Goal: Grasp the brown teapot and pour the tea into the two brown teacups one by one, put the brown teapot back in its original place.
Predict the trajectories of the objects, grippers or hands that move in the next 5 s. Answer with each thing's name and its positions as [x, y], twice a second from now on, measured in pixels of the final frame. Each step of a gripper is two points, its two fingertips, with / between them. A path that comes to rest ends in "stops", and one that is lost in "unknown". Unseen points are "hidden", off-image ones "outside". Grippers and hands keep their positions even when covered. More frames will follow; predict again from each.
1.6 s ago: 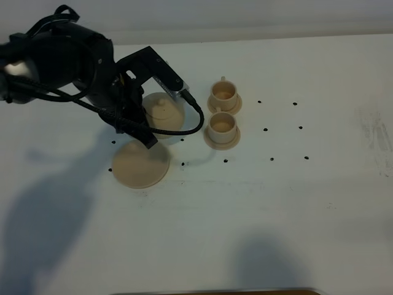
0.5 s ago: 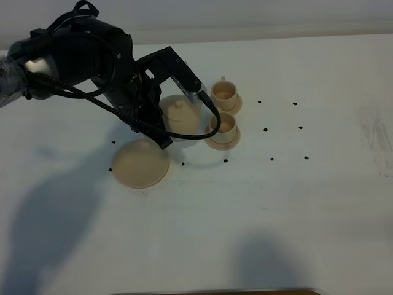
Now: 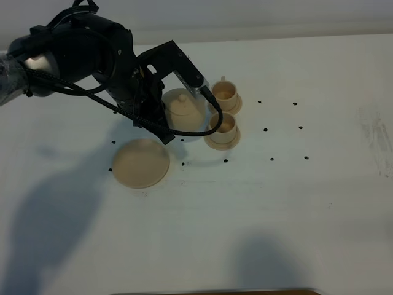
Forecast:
brown teapot: [184, 111] [184, 117] [183, 121] [182, 120] [181, 119] [180, 117] [184, 113] [184, 109] [185, 104] [189, 104] [190, 101]
black robot gripper: [160, 115]/[163, 119] [159, 118]/[162, 123] [159, 120]/[161, 125] [157, 117]/[159, 122] [156, 115]/[157, 120] [155, 112]/[156, 117] [158, 106]/[159, 111] [159, 101]/[159, 106] [161, 96]/[161, 100] [165, 94]/[165, 99] [167, 90]/[166, 95]

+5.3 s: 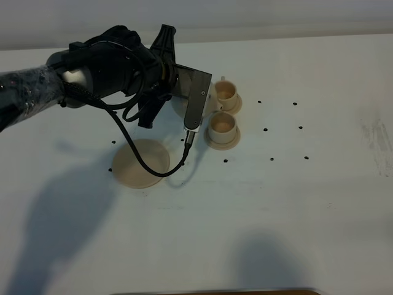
brown teapot: [194, 98] [195, 98] [196, 95] [196, 93] [196, 92] [196, 92] [203, 90] [206, 89] [208, 87] [211, 85] [214, 83]
black robot gripper: [171, 88]/[170, 93] [173, 87]/[171, 91] [175, 83]/[173, 88] [177, 81]/[175, 85] [178, 79]/[176, 83] [179, 78]/[176, 82] [187, 75]/[184, 79] [190, 73]/[187, 77] [193, 72]/[189, 76] [196, 70]/[192, 74] [199, 68]/[195, 72]

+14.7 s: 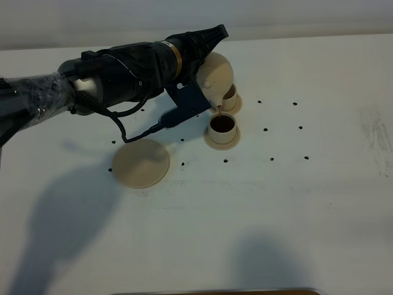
brown teapot: [212, 76] [206, 82] [201, 87] [199, 91] [199, 98] [200, 117] [202, 134] [204, 149] [207, 163] [206, 136] [188, 100]
black robot gripper: [200, 60]/[195, 63] [193, 66]/[189, 70] [187, 72]/[183, 76] [181, 77]/[178, 81] [177, 87]/[176, 91] [175, 108]/[175, 113] [176, 127]/[176, 132] [180, 142]/[181, 147] [184, 156]/[186, 161] [180, 132]/[182, 137] [162, 99]/[163, 104]

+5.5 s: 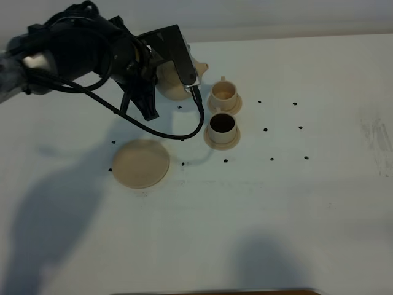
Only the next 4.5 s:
brown teapot: [177, 77] [182, 72] [183, 64] [186, 63] [190, 61] [195, 65] [203, 63] stops
black robot gripper: [153, 77]/[155, 82] [158, 70]/[159, 75] [160, 62]/[160, 67] [164, 60]/[164, 65] [169, 57]/[168, 61] [175, 59]/[174, 64] [184, 56]/[182, 60] [184, 55]/[182, 59] [184, 54]/[181, 58] [186, 52]/[182, 55]

